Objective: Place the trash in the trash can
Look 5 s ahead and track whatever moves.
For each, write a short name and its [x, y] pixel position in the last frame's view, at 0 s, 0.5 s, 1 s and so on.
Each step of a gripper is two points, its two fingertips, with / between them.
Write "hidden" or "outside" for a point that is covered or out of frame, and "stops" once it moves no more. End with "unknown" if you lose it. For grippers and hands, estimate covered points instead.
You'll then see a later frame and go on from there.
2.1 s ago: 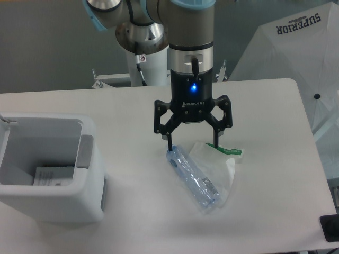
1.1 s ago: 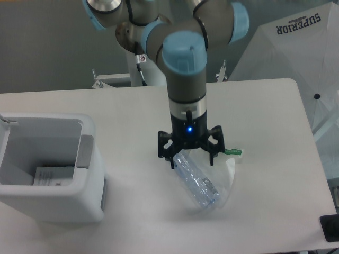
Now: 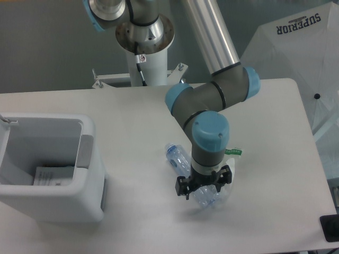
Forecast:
clear plastic bottle: [194, 178] [194, 177] [194, 177] [196, 175] [200, 171] [204, 167] [213, 167] [172, 170] [91, 162] [31, 161] [23, 161]
gripper: [220, 186]/[192, 194] [231, 186]/[205, 195] [233, 187]/[207, 198] [230, 185]/[206, 195] [224, 186]/[208, 193] [226, 185]/[210, 192] [260, 184]/[236, 193] [203, 185]/[168, 188] [114, 176]/[74, 170] [47, 185]/[10, 175] [37, 189]/[3, 179]

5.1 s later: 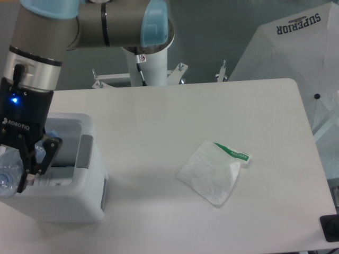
clear plastic bottle: [23, 161] [43, 169] [60, 177] [59, 174] stops
white plastic wrapper with green strip: [212, 171] [212, 171] [212, 171] [212, 171] [212, 171] [212, 171] [212, 172] [213, 173] [216, 175] [221, 173] [217, 168]
gripper: [37, 189]/[3, 179] [43, 186]/[5, 175] [80, 171]/[31, 162] [216, 138]/[180, 147] [251, 143]/[224, 156] [256, 157]/[233, 170] [244, 160]/[224, 173] [240, 163]/[222, 175] [233, 169]/[232, 170] [236, 165]/[236, 165] [227, 155]/[227, 155]

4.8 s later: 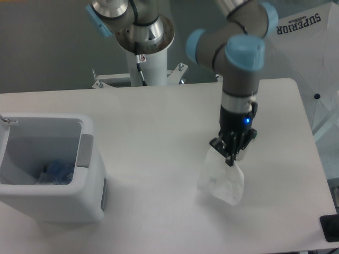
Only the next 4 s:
white plastic wrapper with green strip: [225, 169] [202, 166] [123, 158] [66, 147] [46, 138] [42, 139] [38, 143] [35, 145] [49, 164]
gripper: [233, 159]/[233, 159] [211, 148]/[211, 148] [128, 144]/[128, 144] [53, 137]/[53, 137] [42, 127]/[42, 127] [41, 140]/[41, 140] [38, 141]/[38, 141] [32, 141]/[32, 141] [55, 143]/[17, 128]

